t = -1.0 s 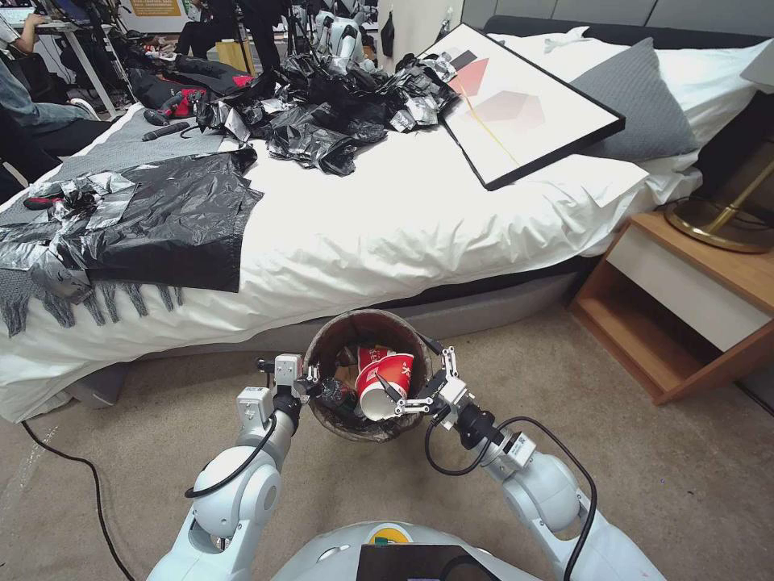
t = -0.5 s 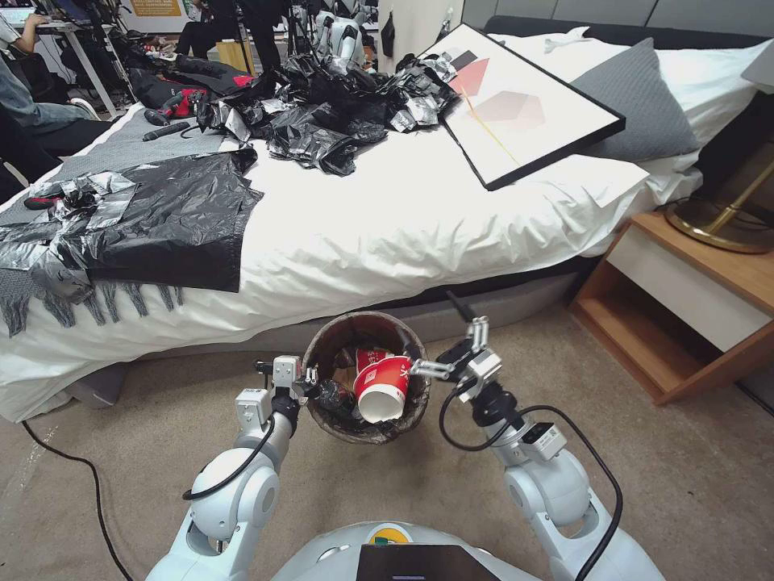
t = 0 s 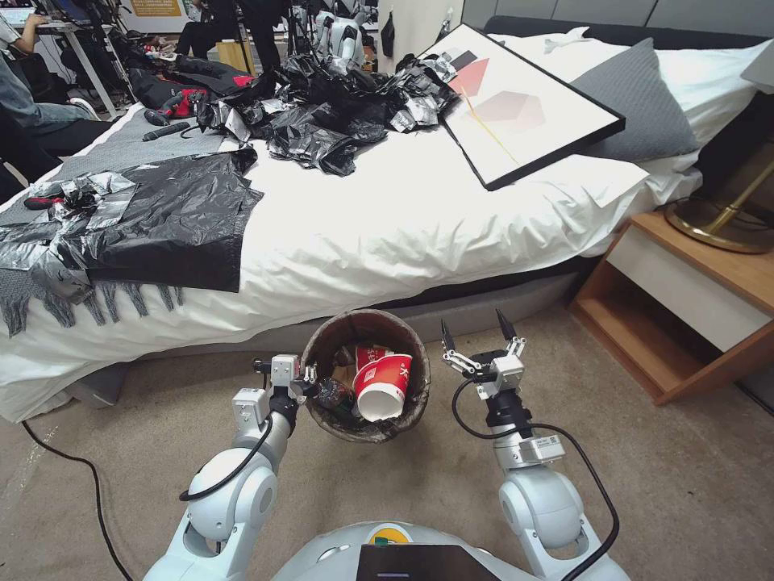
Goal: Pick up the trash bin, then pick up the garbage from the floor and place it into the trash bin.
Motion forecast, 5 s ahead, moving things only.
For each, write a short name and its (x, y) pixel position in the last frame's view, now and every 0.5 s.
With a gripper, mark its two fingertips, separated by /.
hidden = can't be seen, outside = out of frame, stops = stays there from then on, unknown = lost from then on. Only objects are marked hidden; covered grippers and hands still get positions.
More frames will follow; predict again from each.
round trash bin with dark liner and garbage: (365, 375) (363, 373) (363, 373) (362, 372) (359, 372) (356, 372) (354, 371) (354, 370) (353, 369) (354, 379) (354, 391)
robot's left gripper: (318, 351)/(319, 351) (315, 349)/(316, 349) (315, 348)/(316, 348) (313, 348)/(314, 348) (311, 350)/(312, 350) (308, 350)/(309, 350) (302, 347)/(303, 347) (302, 348)/(303, 348) (304, 347)/(306, 347) (312, 351)/(313, 351) (309, 372)/(310, 372)

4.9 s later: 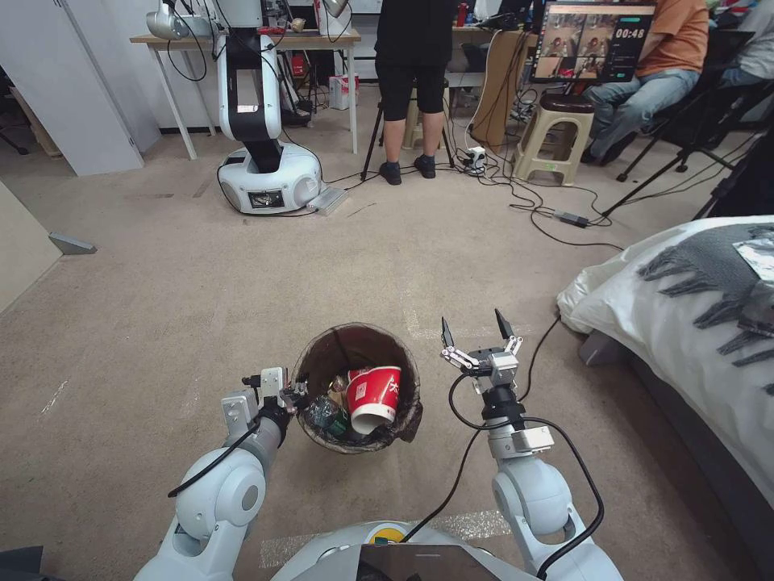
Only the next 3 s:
round trash bin with dark liner and garbage: (356, 387) (350, 406) (350, 416) stops
robot's left gripper: (310, 368)/(311, 368) (304, 389)/(305, 388) (305, 407)/(306, 407) (300, 408)/(317, 403) (288, 392)/(326, 382) (265, 334)/(310, 331) (234, 322)/(286, 322)

